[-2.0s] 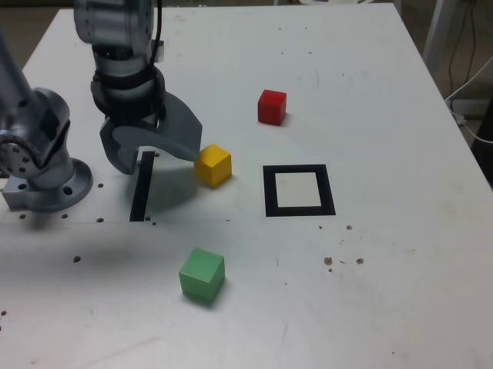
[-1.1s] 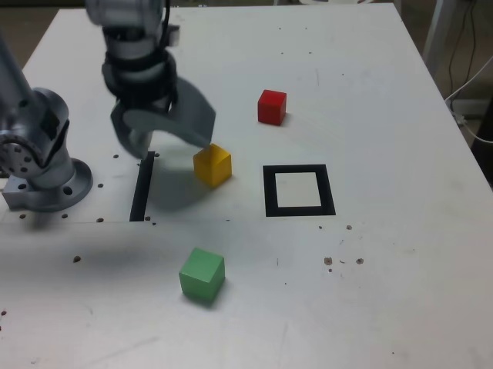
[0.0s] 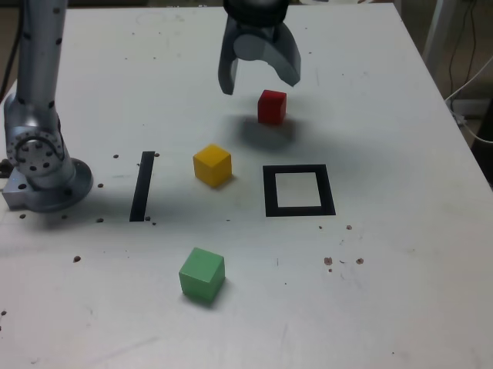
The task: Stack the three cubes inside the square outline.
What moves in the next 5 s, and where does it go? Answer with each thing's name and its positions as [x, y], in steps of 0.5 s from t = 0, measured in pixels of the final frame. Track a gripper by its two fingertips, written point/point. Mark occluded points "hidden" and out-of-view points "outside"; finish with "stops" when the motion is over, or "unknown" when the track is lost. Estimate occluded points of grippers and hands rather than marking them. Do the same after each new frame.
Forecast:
red cube: [272, 108] [272, 108] [270, 108] [270, 107] [274, 110] [283, 139] [303, 169] [300, 173] [297, 178] stops
gripper: [289, 99]/[235, 87] [288, 116]/[242, 103] [273, 114]/[251, 108] [271, 114]/[261, 112] [276, 111]/[269, 109] [283, 147]/[275, 147] [299, 177]/[291, 177] [294, 176]/[285, 175] [311, 186]/[283, 184] [337, 181]/[273, 175] [323, 148]/[253, 137]

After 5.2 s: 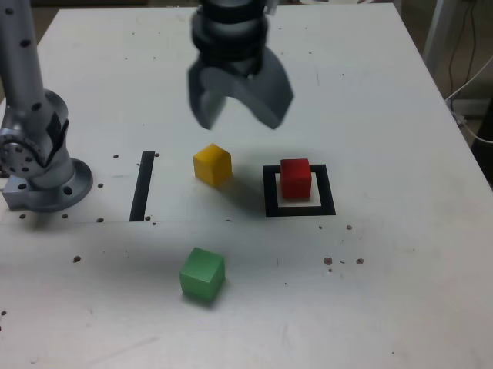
yellow cube: [213, 165] [213, 165] [213, 165] [213, 157] [214, 144] [214, 131] [275, 128] [290, 141] [293, 146] [294, 148] [297, 153]
gripper: [285, 140]/[219, 120] [235, 164]/[182, 129] [231, 176]/[193, 149] [206, 163]/[198, 157] [197, 156]/[196, 155] [207, 129]/[206, 129] [261, 129]/[260, 129] [275, 146]/[273, 146] [284, 148]/[278, 148] [287, 149]/[278, 149] [311, 156]/[282, 156]

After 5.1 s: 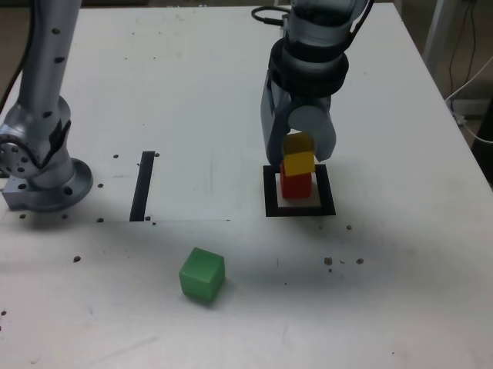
green cube: [202, 274] [202, 274] [202, 274] [202, 274] [202, 274] [202, 274] [203, 268] [211, 238] [219, 207] [238, 134] [271, 95]
gripper: [330, 156]/[281, 155] [344, 155]/[277, 152] [301, 149]/[231, 139] [260, 212]/[183, 193] [242, 265]/[168, 240] [239, 291]/[169, 263] [215, 275]/[186, 266] [212, 296]/[195, 289] [191, 264]/[183, 261] [243, 143]/[234, 141] [274, 105]/[265, 104]

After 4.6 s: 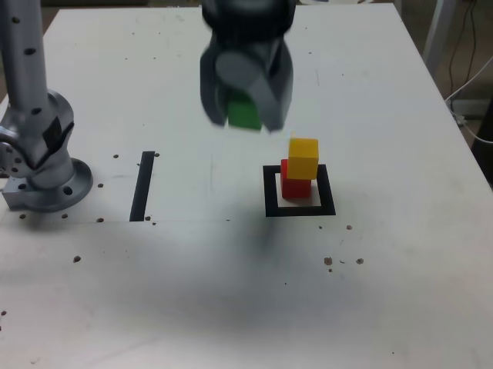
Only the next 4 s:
green cube: [246, 106] [277, 92] [286, 125] [297, 127] [301, 132] [302, 136] stops
gripper: [246, 119]/[237, 117] [274, 108]/[265, 107] [281, 138]/[273, 136] [294, 140]/[284, 138] [313, 150]/[291, 145] [352, 157]/[282, 140] [344, 148]/[273, 132] [295, 141]/[217, 134] [232, 136]/[159, 132]

